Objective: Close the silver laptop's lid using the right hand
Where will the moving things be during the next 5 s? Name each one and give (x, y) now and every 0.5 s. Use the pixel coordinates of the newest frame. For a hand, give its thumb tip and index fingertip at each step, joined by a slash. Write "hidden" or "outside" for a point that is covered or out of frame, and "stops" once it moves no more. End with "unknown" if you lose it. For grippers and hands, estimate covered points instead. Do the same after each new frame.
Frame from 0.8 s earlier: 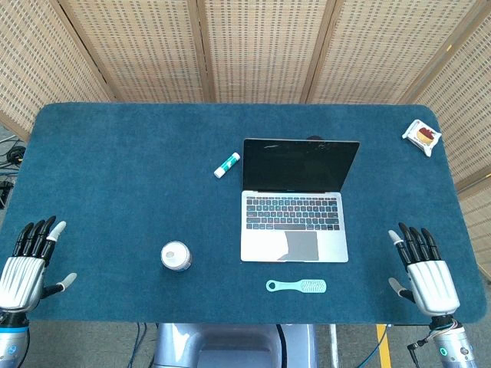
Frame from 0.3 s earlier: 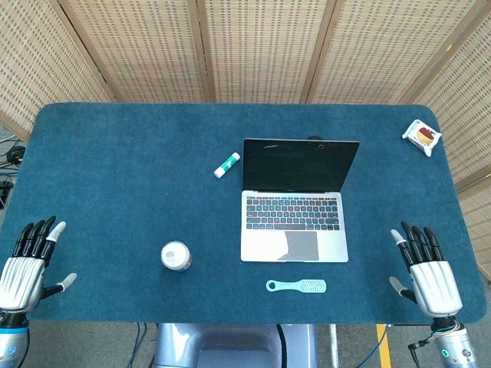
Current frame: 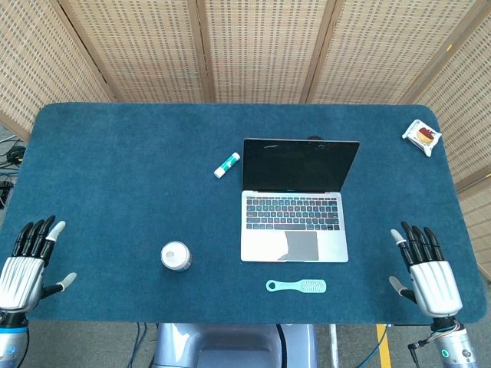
right robot hand: (391, 278)/(393, 231) (388, 278)/(389, 232) (371, 253)/(366, 210) (351, 218)/(337, 171) (328, 186)/(310, 144) (318, 173)/(303, 134) (311, 165)/(298, 131) (305, 161)/(293, 131) (305, 163)/(295, 136) (305, 167)/(296, 142) (305, 174)/(298, 149)

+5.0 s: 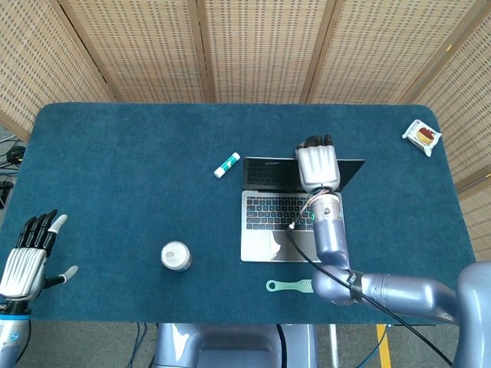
silver laptop: (296, 209) (296, 214) (295, 220) (295, 224) stops
right robot hand: (305, 174)/(298, 149) (308, 184)/(302, 158) (311, 194)/(305, 168) (318, 207)/(312, 182) (322, 222)/(315, 197) (325, 235)/(319, 209) (330, 242)/(327, 217) (330, 245)/(329, 226) (325, 246)/(326, 233) (333, 233)/(334, 219) (355, 244)/(353, 210)

